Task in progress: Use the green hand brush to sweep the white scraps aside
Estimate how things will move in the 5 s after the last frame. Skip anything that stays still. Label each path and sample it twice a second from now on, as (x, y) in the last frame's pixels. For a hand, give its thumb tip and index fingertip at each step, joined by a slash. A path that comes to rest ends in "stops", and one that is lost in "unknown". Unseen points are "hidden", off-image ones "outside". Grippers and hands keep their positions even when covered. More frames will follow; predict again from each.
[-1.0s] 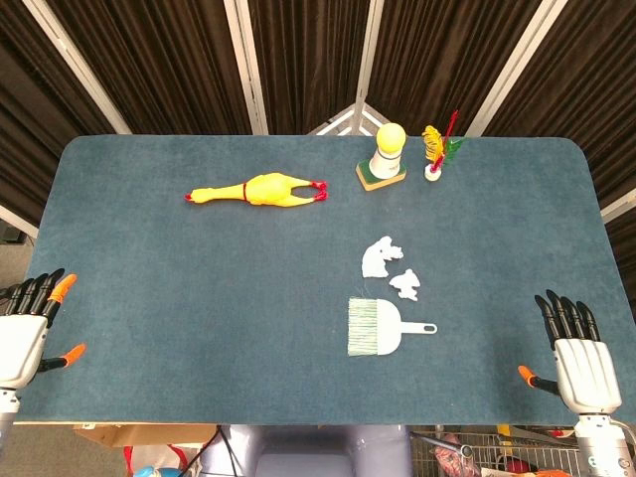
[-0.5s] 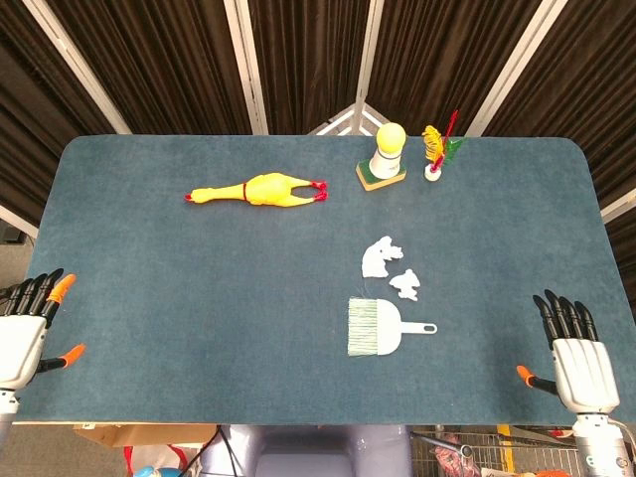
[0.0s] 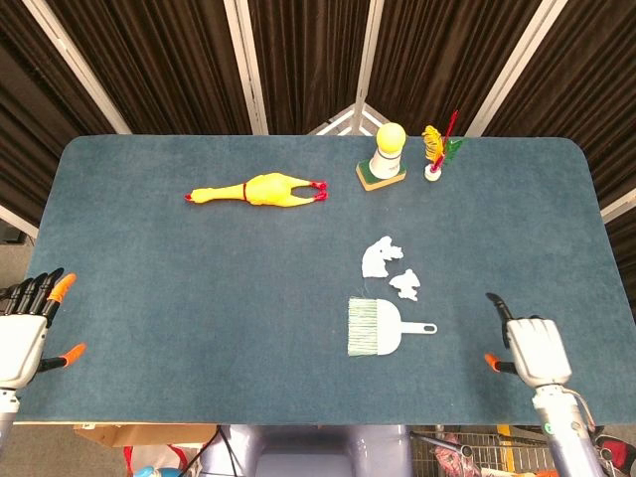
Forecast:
green hand brush: (384, 327) (384, 327) (384, 327) (384, 327) (384, 327) (381, 327) (380, 322) (381, 306) (373, 286) (400, 266) (454, 249)
large white paper scrap: (380, 257) (380, 257) (380, 257) (380, 257) (380, 257) (380, 257) (380, 257) (380, 257) (380, 257) (387, 254) (416, 241)
small white paper scrap: (405, 284) (405, 284) (405, 284) (405, 284) (405, 284) (405, 284) (405, 284) (405, 284) (405, 284) (409, 282) (423, 273)
right robot hand: (486, 356)/(488, 294) (438, 352)/(433, 313) (428, 340)/(426, 314) (423, 337)/(423, 316) (421, 336)/(420, 316) (417, 336)/(414, 317) (417, 328)/(416, 308) (418, 313)/(416, 292) (411, 295)/(409, 274) (434, 274)/(433, 253) (488, 258)/(486, 237)

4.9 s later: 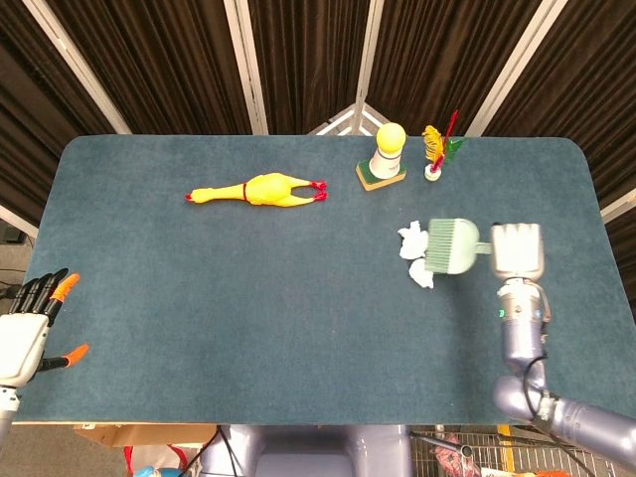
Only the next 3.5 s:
green hand brush: (460, 246) (428, 259) (418, 262) (465, 241) (489, 229) (425, 276) (365, 330) (371, 329)
large white paper scrap: (416, 241) (416, 241) (416, 241) (431, 234) (446, 226) stops
small white paper scrap: (422, 273) (425, 273) (427, 272) (452, 275) (473, 282) stops
right robot hand: (495, 256)/(494, 236) (459, 266)/(457, 244) (446, 268)/(444, 244) (490, 248)/(490, 226) (519, 239)/(519, 214) (462, 284)/(461, 259) (401, 330)/(396, 306) (437, 318)/(424, 269)

